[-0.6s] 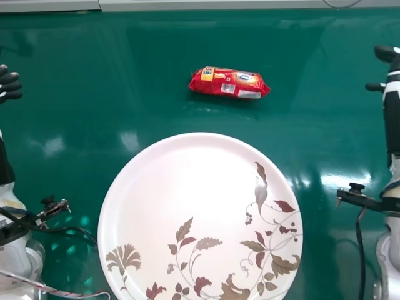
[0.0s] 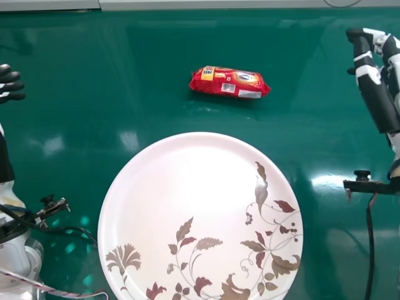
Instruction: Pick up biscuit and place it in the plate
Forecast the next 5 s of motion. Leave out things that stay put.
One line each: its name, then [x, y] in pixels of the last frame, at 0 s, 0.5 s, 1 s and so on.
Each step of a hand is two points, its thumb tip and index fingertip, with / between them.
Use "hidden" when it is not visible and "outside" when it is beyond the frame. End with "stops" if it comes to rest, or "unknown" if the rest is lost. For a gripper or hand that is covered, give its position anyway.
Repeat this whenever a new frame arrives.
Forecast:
right robot hand: [359, 39]/[348, 33] [301, 46]/[300, 28] [243, 52]/[253, 23] [221, 66]/[234, 32] [224, 85]/[235, 51] [228, 95]/[238, 61] [226, 96]/[237, 62] [222, 101]/[231, 66] [221, 102]/[233, 65] [224, 97]/[233, 65] [223, 96]/[228, 66]

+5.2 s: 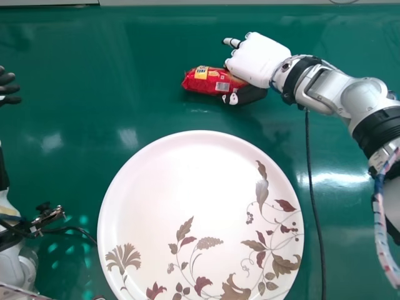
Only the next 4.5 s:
red biscuit packet: [223, 83] [203, 75] [187, 89] [188, 185] [186, 214] [179, 242] [177, 249] stops
right robot hand: [222, 98]/[226, 67] [199, 99]/[208, 56] [181, 118]/[194, 66] [183, 211]/[194, 162] [181, 240]/[192, 192] [189, 261]/[173, 190] [191, 232]/[170, 157] [232, 159]/[213, 107] [283, 78]/[267, 55] [314, 29]/[299, 23]

